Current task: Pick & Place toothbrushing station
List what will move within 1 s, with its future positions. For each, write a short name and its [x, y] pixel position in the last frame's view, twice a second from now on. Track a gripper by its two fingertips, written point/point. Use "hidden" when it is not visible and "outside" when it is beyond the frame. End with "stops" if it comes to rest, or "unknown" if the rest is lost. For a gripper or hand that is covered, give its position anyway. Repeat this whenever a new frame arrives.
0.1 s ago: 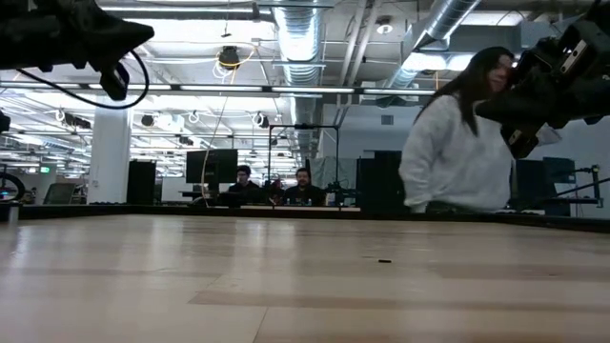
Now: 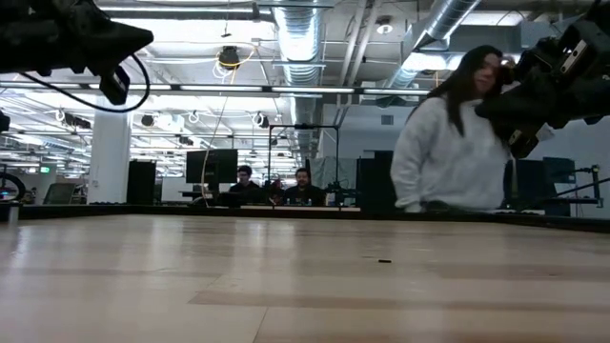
robot's left gripper: [155, 38]/[154, 38] [143, 34]/[143, 34] [144, 66]/[144, 66]

